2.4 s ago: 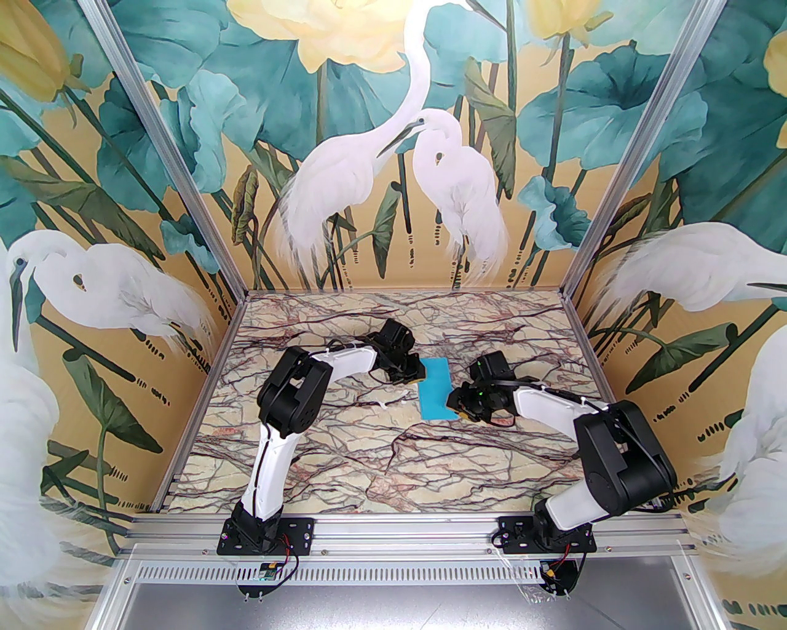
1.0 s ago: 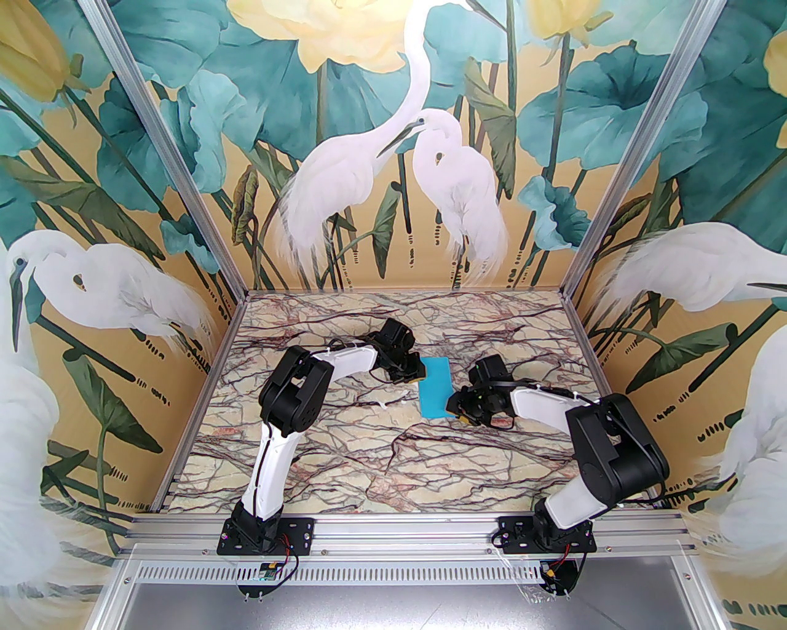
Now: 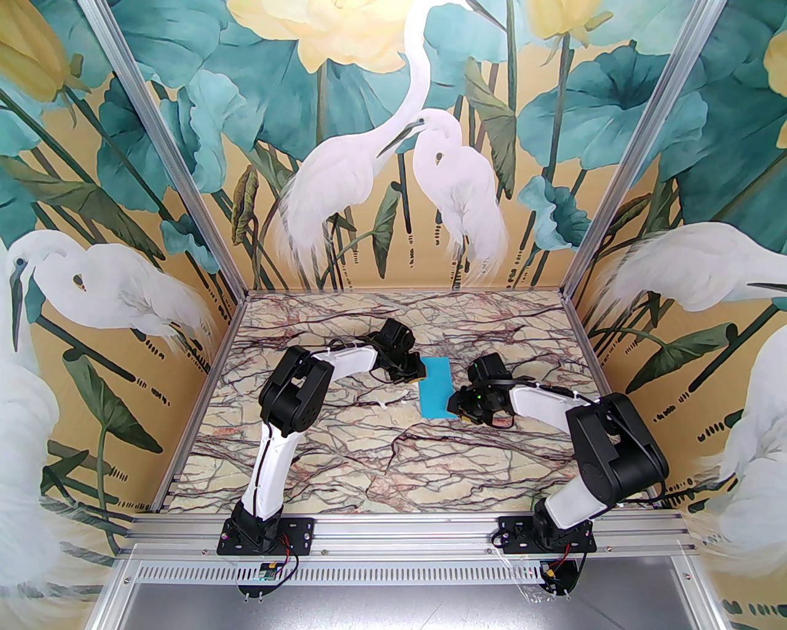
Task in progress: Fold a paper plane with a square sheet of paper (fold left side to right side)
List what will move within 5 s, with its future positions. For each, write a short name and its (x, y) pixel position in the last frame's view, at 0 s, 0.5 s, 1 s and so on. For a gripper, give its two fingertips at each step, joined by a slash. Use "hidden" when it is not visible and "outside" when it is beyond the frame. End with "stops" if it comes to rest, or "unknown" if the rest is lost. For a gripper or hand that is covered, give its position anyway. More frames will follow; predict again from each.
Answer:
left gripper: (421, 379)/(424, 375) (421, 379)/(424, 375) (421, 379)/(424, 375) (421, 379)/(424, 375) (421, 379)/(424, 375) (424, 373)/(428, 368) (431, 362)/(434, 357) (428, 364)/(432, 359) (422, 372)/(425, 368) stops
right gripper: (461, 418)/(449, 408) (457, 415)/(447, 407) (453, 412)/(445, 405) (451, 407)/(444, 401) (452, 404)/(444, 398) (453, 404)/(445, 398) (455, 406)/(447, 398) (456, 407)/(448, 399) (458, 409)/(448, 401) (464, 418)/(450, 408) (464, 420)/(450, 409)

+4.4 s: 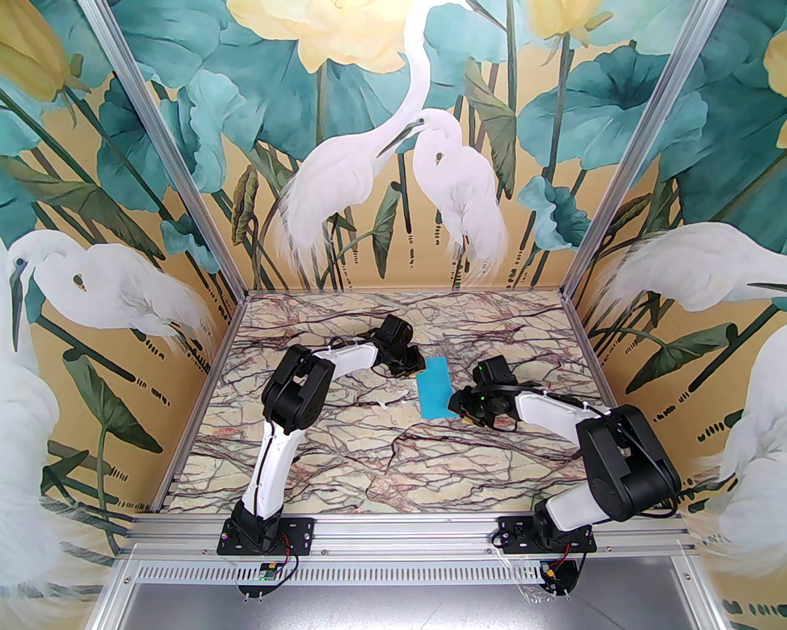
left gripper: (421, 372)/(424, 368) (421, 372)/(424, 368) (421, 372)/(424, 368) (421, 372)/(424, 368) (421, 372)/(424, 368) (421, 372)/(424, 368) (421, 372)/(424, 368) (418, 379)/(422, 375) (415, 387)/(419, 384) (413, 394)/(417, 390) (415, 395)/(418, 392)
right gripper: (464, 417)/(450, 407) (465, 421)/(451, 410) (460, 418)/(446, 407) (457, 415)/(445, 402) (453, 405)/(440, 393) (448, 397)/(435, 385) (439, 392)/(427, 380) stops

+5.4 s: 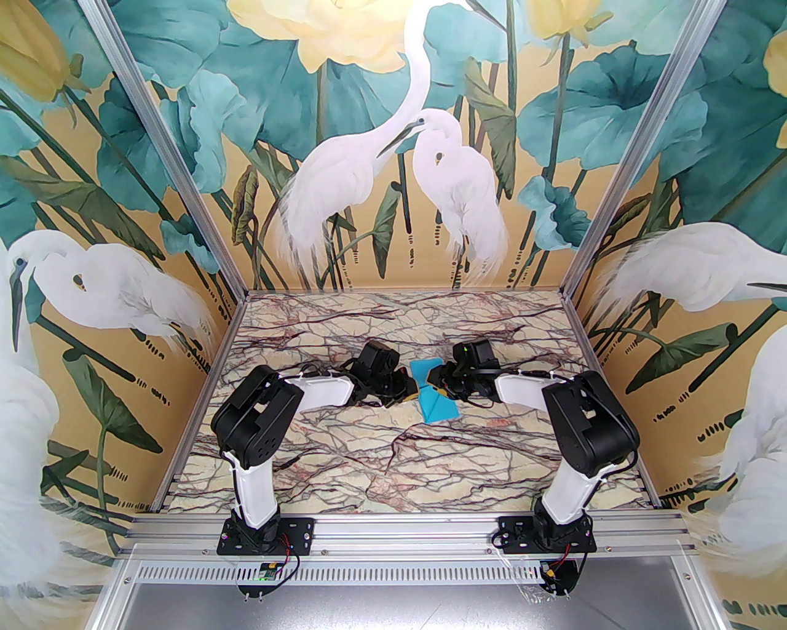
right gripper: (440, 394)/(428, 381) (440, 401)/(430, 392) (438, 408)/(428, 399) (438, 408)/(428, 400) (435, 413)/(427, 405) (434, 416)/(426, 408) stops

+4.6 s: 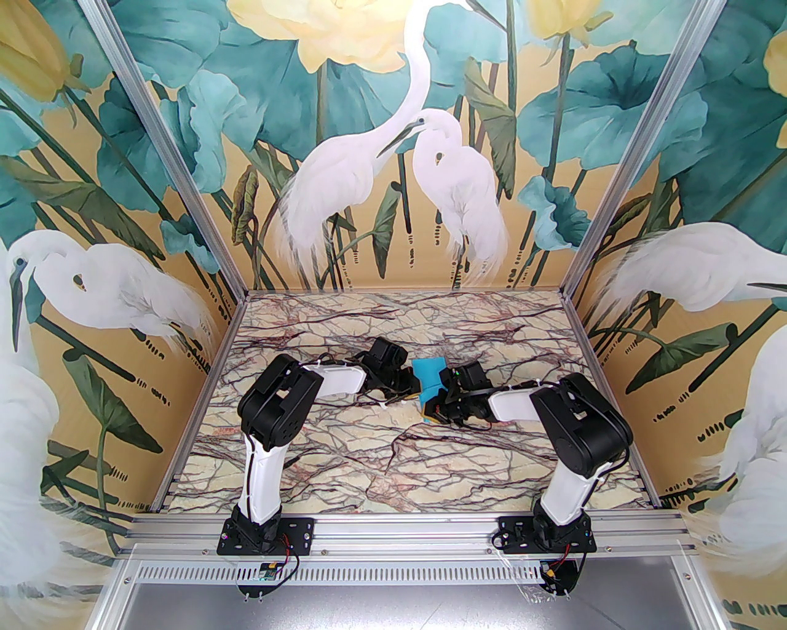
left gripper: (418, 395)/(421, 391) (419, 395)/(421, 391) (419, 394)/(421, 390) (419, 394)/(422, 390) (419, 394)/(422, 390) (419, 394)/(422, 390) (419, 392)/(422, 389) (420, 391)/(422, 387) (420, 388)/(423, 384) (429, 411)/(432, 408) (428, 415)/(432, 411)
right gripper: (432, 421)/(424, 413) (433, 419)/(425, 411) (433, 416)/(425, 409) (435, 414)/(426, 407) (438, 411)/(429, 404) (443, 400)/(434, 393) stops

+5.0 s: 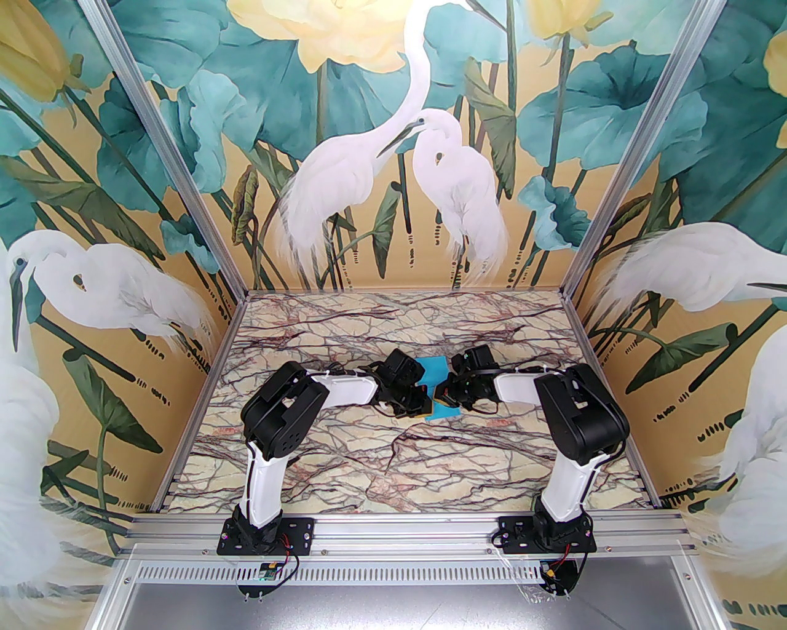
blue paper sheet: (437, 388) (438, 388) (438, 388) (437, 388) (437, 388) (436, 388) (436, 388) (436, 387) (436, 386) (430, 383) (396, 371)
left gripper: (428, 415)/(432, 411) (428, 415)/(432, 411) (428, 415)/(432, 411) (425, 417)/(429, 413) (421, 421)/(426, 417) (419, 417)/(423, 412) (422, 377)/(426, 373) (425, 371)/(427, 364) (428, 387)/(428, 377) (422, 394)/(422, 382) (395, 380)/(398, 374)
right gripper: (441, 404)/(434, 396) (449, 401)/(441, 394) (462, 388)/(455, 380) (462, 387)/(455, 379) (453, 394)/(446, 386) (446, 400)/(439, 392) (445, 400)/(438, 392) (445, 400)/(438, 392) (445, 400)/(438, 392) (448, 391)/(441, 383) (453, 371)/(447, 363)

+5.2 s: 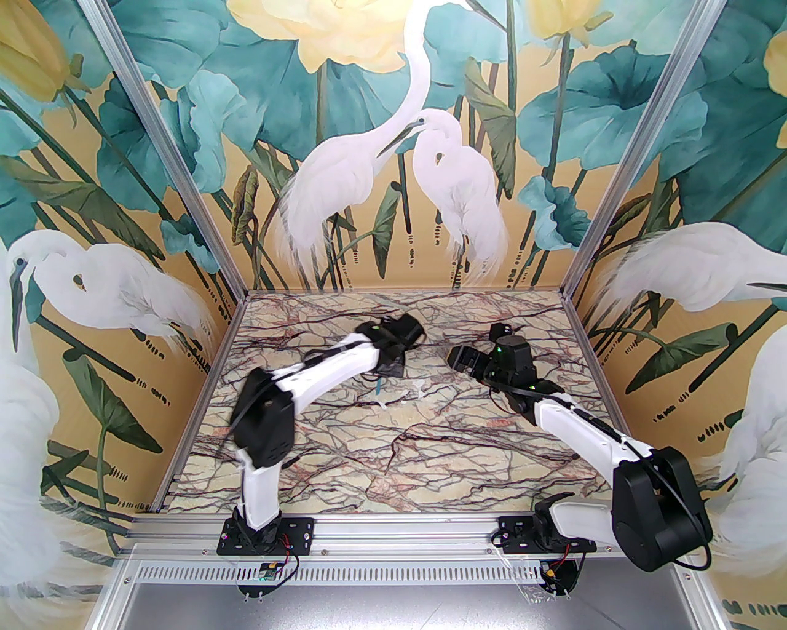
blue paper sheet: (382, 368) (394, 373) stops
left gripper: (384, 375)/(389, 372) (394, 380)/(406, 375) (389, 385)/(407, 374) (380, 390)/(404, 373) (371, 395)/(401, 372) (371, 396)/(400, 376) (371, 397)/(401, 381) stops
right gripper: (455, 369)/(449, 361) (456, 379)/(450, 371) (445, 382)/(439, 374) (430, 382)/(425, 375) (416, 383)/(411, 377) (415, 383)/(410, 377) (414, 383)/(409, 378) (414, 384)/(409, 379) (415, 391)/(410, 386) (417, 400)/(411, 394) (417, 401)/(411, 395)

